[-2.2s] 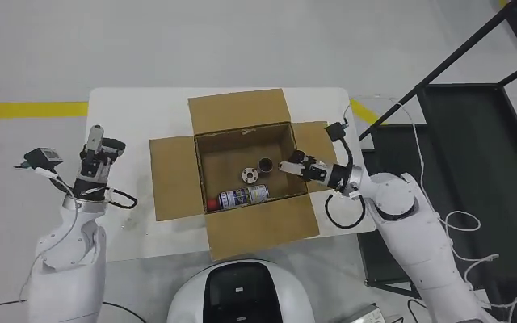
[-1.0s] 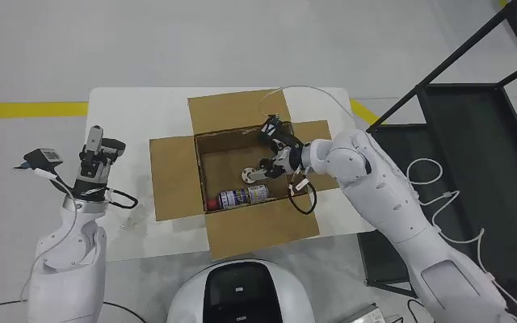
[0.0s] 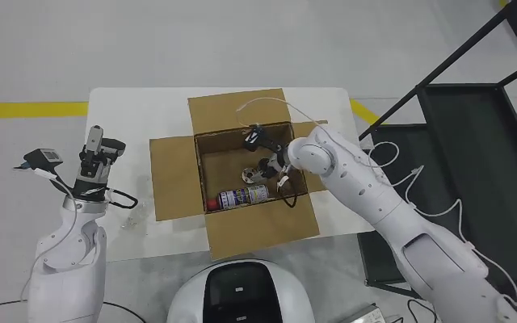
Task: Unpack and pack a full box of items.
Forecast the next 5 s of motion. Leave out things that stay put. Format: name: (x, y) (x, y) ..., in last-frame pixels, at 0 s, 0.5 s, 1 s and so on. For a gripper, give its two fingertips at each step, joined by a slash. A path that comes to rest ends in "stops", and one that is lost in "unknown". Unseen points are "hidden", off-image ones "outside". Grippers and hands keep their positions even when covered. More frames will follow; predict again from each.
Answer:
dark metal cylinder: (265, 166) (265, 166) (265, 166) (262, 162) (276, 156) (295, 155) (300, 154) (319, 148) (340, 148) (345, 150) (344, 151)
robot's right gripper: (252, 181)/(274, 150) (251, 183)/(274, 154) (253, 179)/(269, 161) (251, 171)/(260, 158) (268, 167)/(277, 152) (290, 166)/(300, 152) (290, 166)/(300, 152) (338, 139)/(351, 133) (347, 143)/(361, 141) (336, 147)/(350, 146) (333, 151)/(347, 149)

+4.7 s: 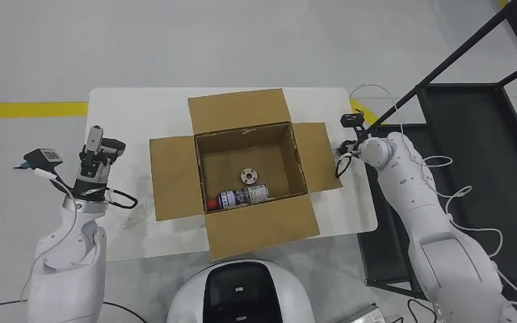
robot's right gripper: (334, 149)/(348, 148) (327, 151)/(352, 149) (334, 124)/(368, 124) (298, 136)/(328, 120) (296, 137)/(327, 121) (249, 163)/(277, 133) (239, 175)/(269, 150) (231, 183)/(260, 158) (227, 186)/(257, 165) (229, 187)/(260, 168) (238, 178)/(249, 171)

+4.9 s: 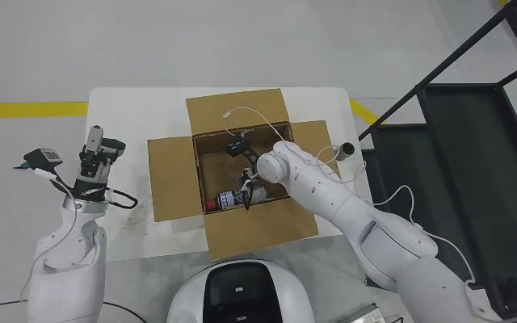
silver flange with holes: (247, 175) (244, 163) (265, 151) (298, 153) (300, 154) (327, 157) (358, 166) (350, 174) (348, 176) stops
robot's right gripper: (237, 182)/(253, 172) (234, 168)/(244, 161) (255, 160)/(265, 150) (286, 160)/(296, 151) (286, 162)/(296, 153) (318, 156)/(329, 149) (349, 173)/(360, 171) (341, 174)/(352, 173) (339, 176)/(350, 176) (329, 173)/(356, 174) (351, 153)/(387, 159)

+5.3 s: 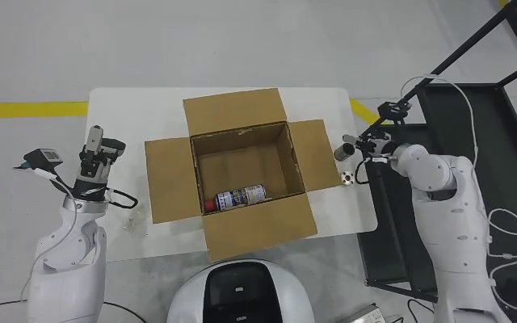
spray can with red cap: (236, 198) (236, 198) (236, 198) (236, 198) (236, 198) (236, 198) (236, 198) (236, 198) (236, 198) (237, 195) (238, 183)
robot's right gripper: (341, 137)/(377, 139) (279, 163)/(308, 134) (277, 169)/(305, 138) (261, 178)/(273, 134) (260, 183)/(262, 136) (258, 184)/(260, 138) (245, 200)/(242, 158) (243, 206)/(238, 167) (242, 210)/(237, 172) (243, 210)/(238, 174) (242, 196)/(240, 179)

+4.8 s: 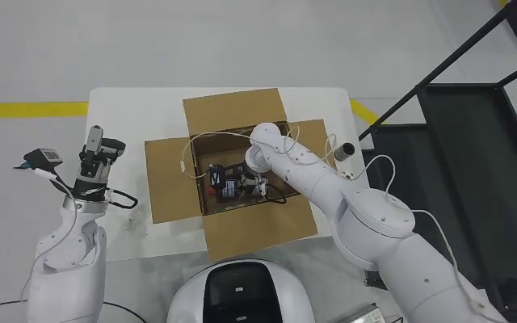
spray can with red cap: (238, 188) (238, 176) (243, 170) (261, 158) (276, 149) (282, 147) (315, 147) (349, 158) (355, 164) (368, 170) (374, 177)
robot's right gripper: (242, 202)/(239, 178) (240, 188)/(238, 171) (244, 184)/(241, 166) (255, 182)/(252, 161) (275, 170)/(278, 146) (275, 170)/(278, 145) (314, 151)/(323, 129) (335, 175)/(345, 156) (335, 175)/(345, 156) (362, 181)/(373, 165) (361, 185)/(371, 169)

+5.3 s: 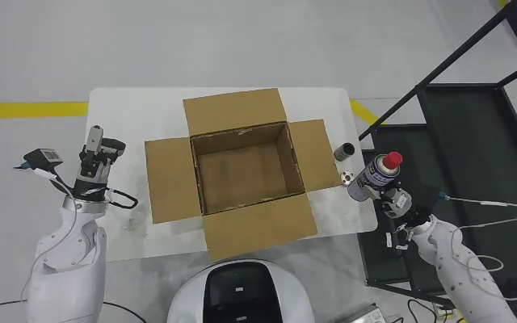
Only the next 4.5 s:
spray can with red cap: (374, 177) (374, 177) (374, 177) (374, 177) (374, 177) (374, 177) (374, 177) (373, 177) (366, 180) (360, 183)
robot's right gripper: (361, 185)/(371, 169) (361, 185)/(371, 169) (361, 185)/(371, 169) (361, 185)/(371, 169) (361, 185)/(371, 169) (361, 185)/(371, 169) (361, 185)/(371, 169) (361, 185)/(371, 169) (351, 190)/(361, 176) (345, 190)/(356, 178)

